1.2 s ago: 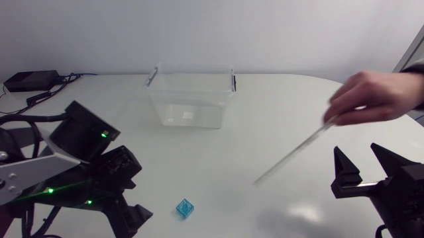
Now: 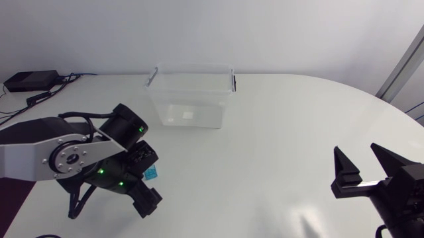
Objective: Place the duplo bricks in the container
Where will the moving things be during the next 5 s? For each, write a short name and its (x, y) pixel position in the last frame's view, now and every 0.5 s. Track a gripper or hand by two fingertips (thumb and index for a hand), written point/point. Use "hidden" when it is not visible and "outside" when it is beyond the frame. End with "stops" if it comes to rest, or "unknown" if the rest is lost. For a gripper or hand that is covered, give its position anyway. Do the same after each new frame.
translucent blue duplo brick: (150, 172) (150, 172) (145, 174) (114, 185) (76, 199) (76, 199) hidden hidden hidden hidden hidden
clear plastic ruler: hidden hidden (312, 123) (201, 155) (363, 138) hidden hidden hidden hidden hidden hidden
human hand: outside outside (339, 118)/(339, 126) (217, 148)/(221, 156) (390, 131)/(393, 140) outside outside outside outside outside outside
robot's left gripper: (138, 181)/(157, 206) (129, 166)/(143, 191) (140, 163)/(151, 186) (143, 166)/(154, 187) (133, 158)/(145, 178) (96, 163)/(114, 182) (75, 187)/(94, 207) (72, 196)/(90, 215) (71, 192)/(87, 208) (74, 196)/(81, 203) (95, 174)/(101, 181)

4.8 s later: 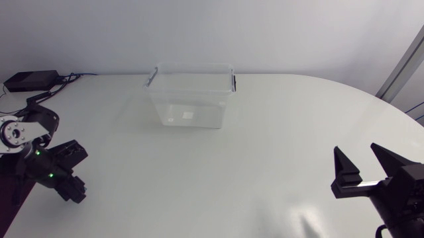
translucent blue duplo brick: hidden hidden (156, 109) (159, 98) (166, 82) (166, 69) (190, 106) stops
robot's left gripper: (78, 189)/(84, 196) (126, 152)/(133, 158) (150, 117)/(157, 123) (155, 90)/(163, 96) (161, 81)/(170, 85) (161, 68)/(170, 71) (150, 70)/(174, 76) (111, 82)/(140, 88) (45, 95)/(85, 100) (33, 125)/(75, 129) (49, 143)/(87, 146)

